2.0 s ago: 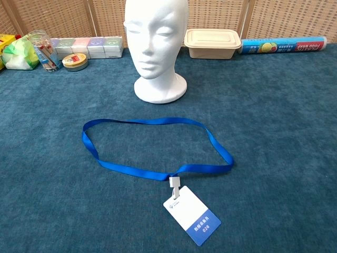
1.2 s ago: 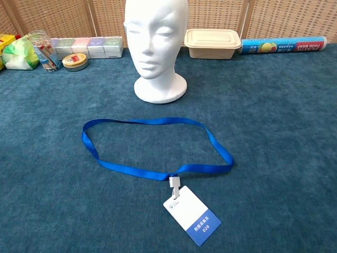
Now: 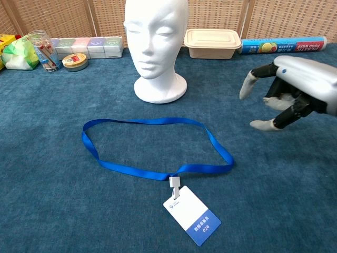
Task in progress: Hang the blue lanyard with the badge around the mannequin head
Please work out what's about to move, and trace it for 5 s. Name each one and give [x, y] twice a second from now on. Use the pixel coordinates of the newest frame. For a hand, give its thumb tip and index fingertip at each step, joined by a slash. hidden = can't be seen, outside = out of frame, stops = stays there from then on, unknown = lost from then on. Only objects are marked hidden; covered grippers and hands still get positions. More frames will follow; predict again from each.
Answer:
right robot hand: [251, 124]/[242, 98] [225, 135]/[219, 112] [212, 135]/[208, 113] [199, 134]/[196, 114] [195, 134]/[192, 116] [202, 131]/[201, 118] [210, 127]/[210, 119] [213, 128]/[214, 123] stops

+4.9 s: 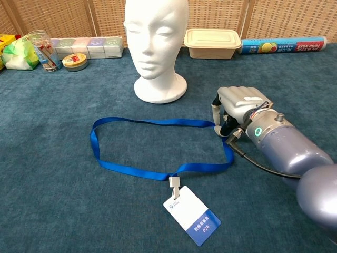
left robot hand: outside outside [34, 121]/[37, 101] [73, 122]/[76, 108] [93, 124]/[96, 112] [103, 123]/[104, 113] [105, 125]/[105, 115] [104, 126]/[104, 116] [102, 125]/[100, 116] [102, 126]/[100, 118] [100, 125]/[101, 121]
right robot hand: [215, 128]/[217, 124] [212, 123]/[214, 120] [210, 124]/[212, 121] [212, 125]/[214, 121] [214, 126]/[217, 123] [216, 128]/[219, 125] [217, 130]/[219, 127] [217, 133]/[219, 129] stops

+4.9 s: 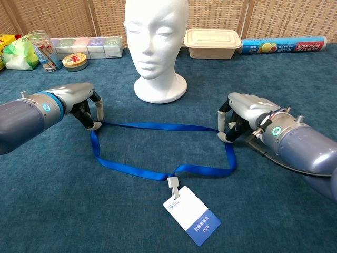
blue lanyard with badge: [169, 177] [169, 177] [169, 174] [164, 136] [164, 80] [164, 42] [157, 40] [154, 38] [155, 36] stops
left robot hand: [100, 124]/[101, 120] [101, 126]/[101, 123] [100, 118]/[100, 113] [81, 53]/[82, 48] outside outside outside outside outside outside outside
right robot hand: [219, 134]/[221, 131] [219, 134]/[222, 131] [217, 130]/[220, 126] [220, 60]/[223, 56] outside outside outside outside outside outside outside

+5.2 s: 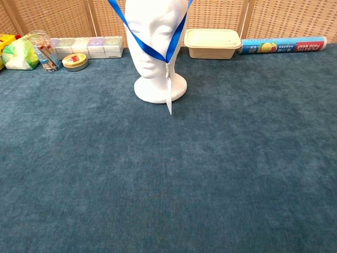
blue lanyard with badge: [156, 34] [159, 35] [158, 34] [155, 32] [158, 37] [161, 42] [158, 47] [162, 89] [163, 99] stops
left robot hand: outside outside outside outside outside outside outside [93, 4]/[95, 0] [80, 2]/[83, 0] [66, 8]/[68, 0] outside

